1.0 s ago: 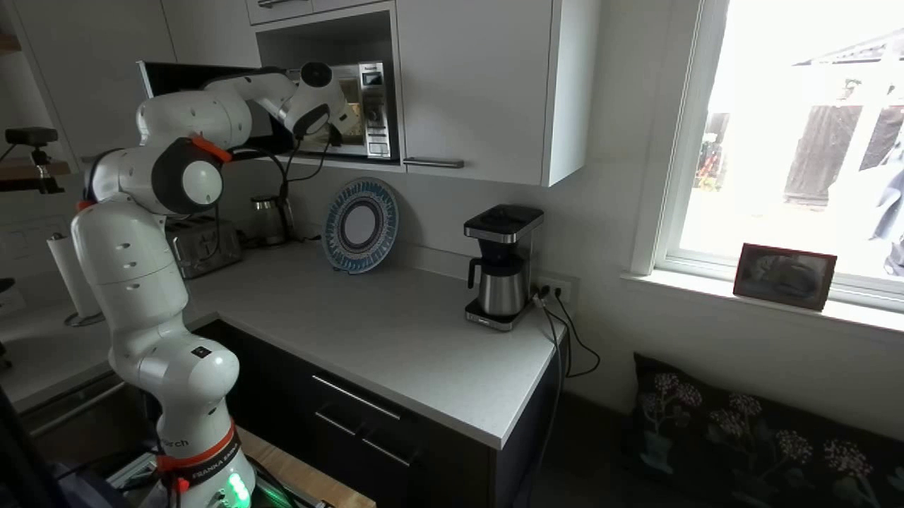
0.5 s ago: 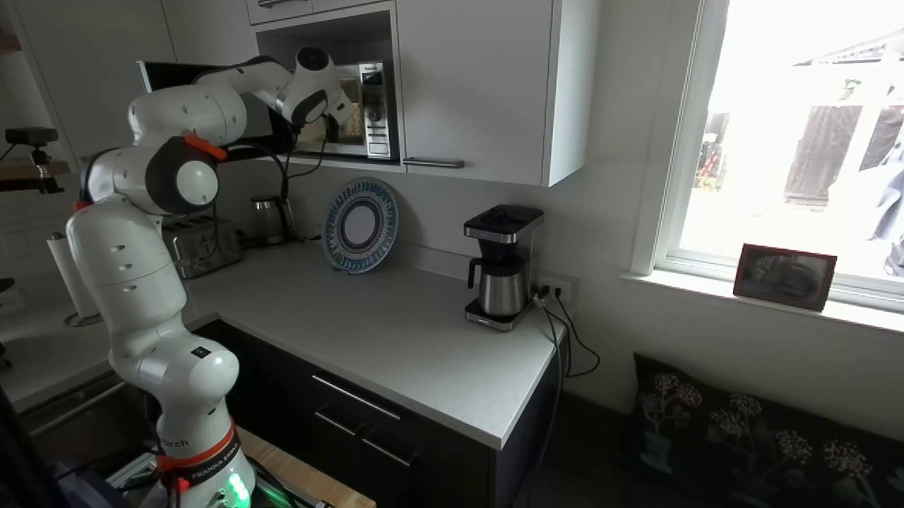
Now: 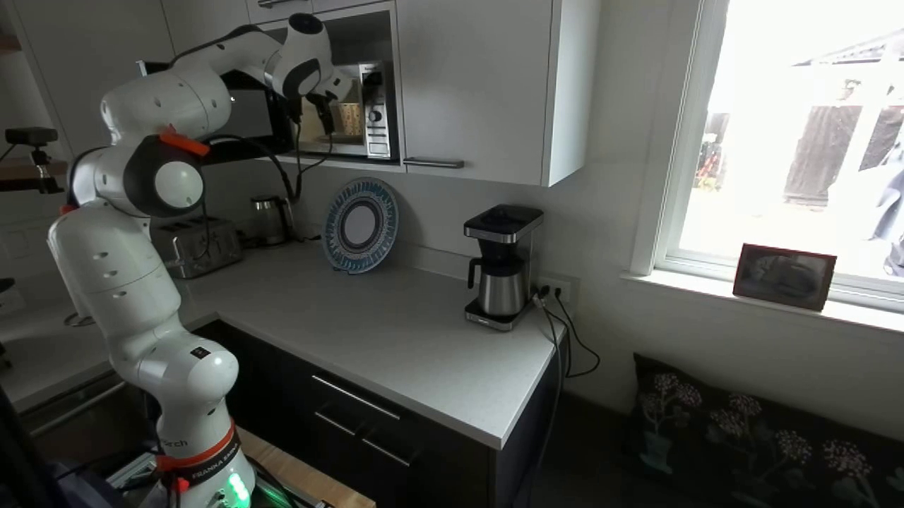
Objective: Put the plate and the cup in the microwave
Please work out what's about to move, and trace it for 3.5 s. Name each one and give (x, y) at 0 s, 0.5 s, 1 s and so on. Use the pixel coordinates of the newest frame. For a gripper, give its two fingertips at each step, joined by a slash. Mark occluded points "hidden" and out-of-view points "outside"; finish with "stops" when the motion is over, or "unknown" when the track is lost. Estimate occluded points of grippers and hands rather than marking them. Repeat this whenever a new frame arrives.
gripper: (331, 133)/(321, 110) (309, 126)/(289, 106) (301, 105)/(272, 96) (297, 78)/(266, 73) (301, 76)/(269, 72) (297, 62)/(261, 61) (283, 53)/(244, 53) (281, 52)/(241, 52)

